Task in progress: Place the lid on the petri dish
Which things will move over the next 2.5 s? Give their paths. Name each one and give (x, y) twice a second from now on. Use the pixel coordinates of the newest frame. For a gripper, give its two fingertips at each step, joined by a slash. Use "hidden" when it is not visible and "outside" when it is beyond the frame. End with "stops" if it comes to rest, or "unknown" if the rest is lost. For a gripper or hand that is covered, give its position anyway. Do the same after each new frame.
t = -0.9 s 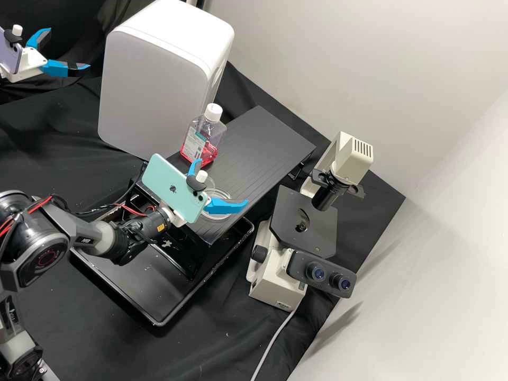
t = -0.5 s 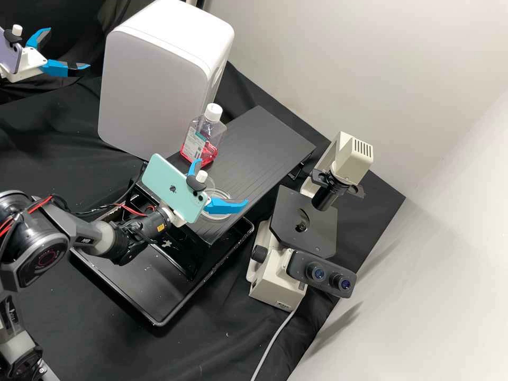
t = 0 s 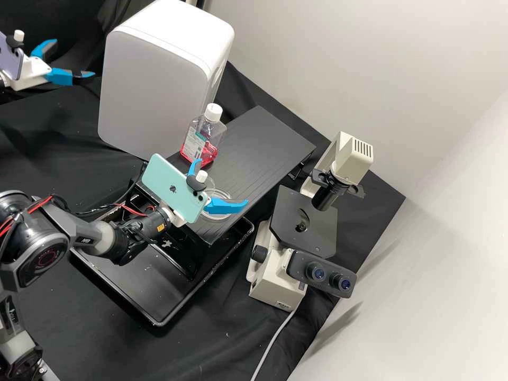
robot's left gripper: (91, 79)/(55, 48) (96, 115)/(75, 85) (89, 145)/(80, 110) (94, 159)/(88, 121) (98, 171)/(93, 130) (95, 186)/(96, 140)

